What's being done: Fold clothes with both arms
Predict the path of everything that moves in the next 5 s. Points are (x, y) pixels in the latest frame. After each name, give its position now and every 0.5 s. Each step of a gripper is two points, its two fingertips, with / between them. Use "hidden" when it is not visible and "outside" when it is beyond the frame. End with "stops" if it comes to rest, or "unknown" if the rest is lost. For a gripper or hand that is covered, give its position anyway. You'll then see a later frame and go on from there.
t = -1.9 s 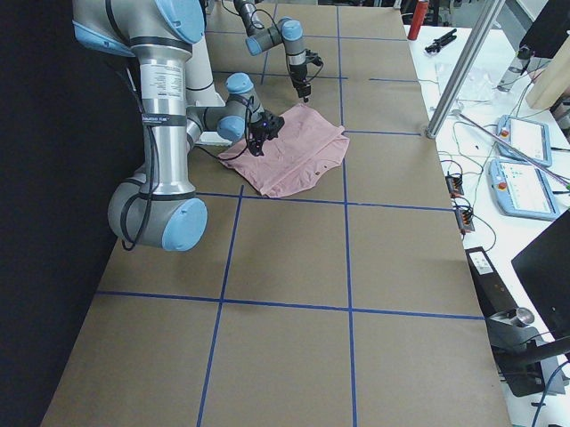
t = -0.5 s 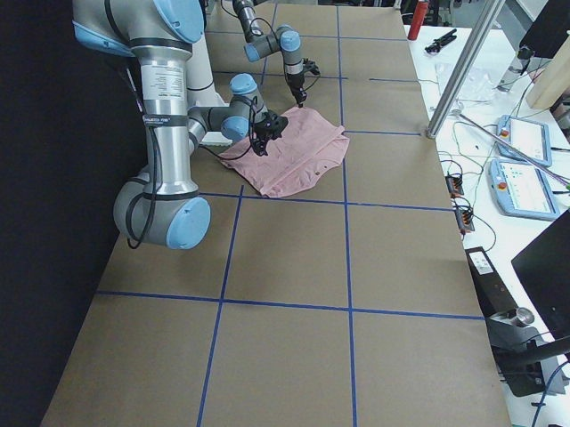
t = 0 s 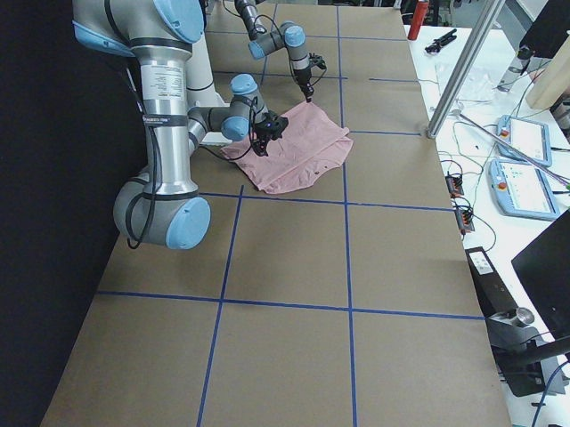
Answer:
pink shirt: (291, 148) (304, 142) (317, 136) (330, 130) stops
robot's left gripper: (310, 102)/(310, 102) (343, 94)/(343, 94) (376, 98)/(376, 98) (371, 91)/(375, 93) (363, 89)/(367, 91) stops
robot's right gripper: (280, 139)/(267, 155) (284, 138)/(271, 155) (285, 134)/(273, 151) (281, 126)/(270, 142) (280, 133)/(269, 147) (283, 136)/(274, 148) (284, 139)/(275, 150) (284, 139)/(275, 149) (284, 139)/(276, 150) (282, 143)/(279, 147) (281, 142)/(281, 142)

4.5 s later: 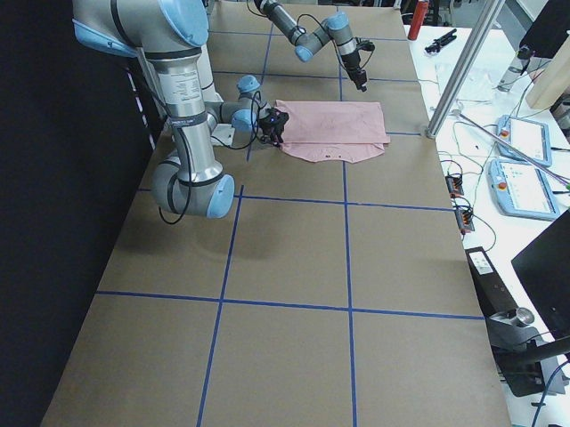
robot's left gripper: (360, 91)/(365, 92) (360, 90)/(364, 92) (349, 85)/(354, 86) (310, 89)/(315, 91) (281, 99)/(287, 103) (275, 99)/(282, 104) (271, 101)/(276, 106) (269, 102)/(273, 106) (270, 105)/(271, 105) (269, 99)/(269, 100) (270, 83)/(270, 83)
robot's right gripper: (282, 143)/(279, 146) (281, 142)/(281, 142) (278, 138)/(278, 138) (272, 138)/(272, 138) (272, 138)/(272, 138) (272, 137)/(272, 137) (273, 137)/(273, 137) (273, 137)/(273, 137) (273, 137)/(273, 137) (273, 135)/(273, 135) (271, 125)/(271, 125)

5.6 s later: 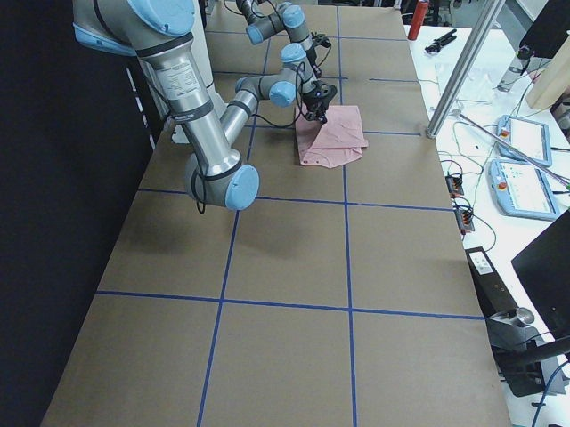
pink shirt: (329, 136) (333, 136) (337, 136) (342, 138) (346, 140) stops
robot's left gripper: (318, 86)/(318, 86) (338, 91)/(338, 91) (346, 92)/(346, 92) (365, 96)/(366, 97) (369, 89)/(373, 93) (357, 64)/(358, 68) (352, 17)/(349, 21) outside outside outside outside
robot's right gripper: (325, 123)/(325, 123) (347, 130)/(347, 130) (357, 134)/(357, 134) (373, 142)/(373, 142) (401, 140)/(397, 151) (405, 172)/(406, 192) (385, 223)/(390, 247) (344, 251)/(348, 279) (337, 258)/(342, 287) (332, 253)/(337, 283) (327, 245)/(331, 275)

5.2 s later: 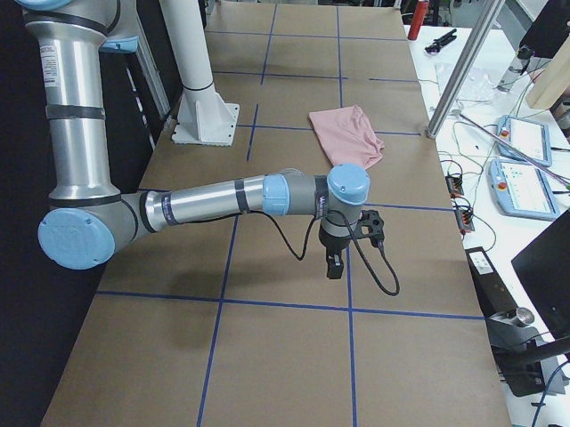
robot's right gripper: (327, 245)/(331, 275) (326, 247)/(329, 277) (325, 249)/(328, 279) (324, 251)/(327, 281) (323, 253)/(326, 283) (320, 255)/(322, 285) (322, 254)/(326, 284) stops

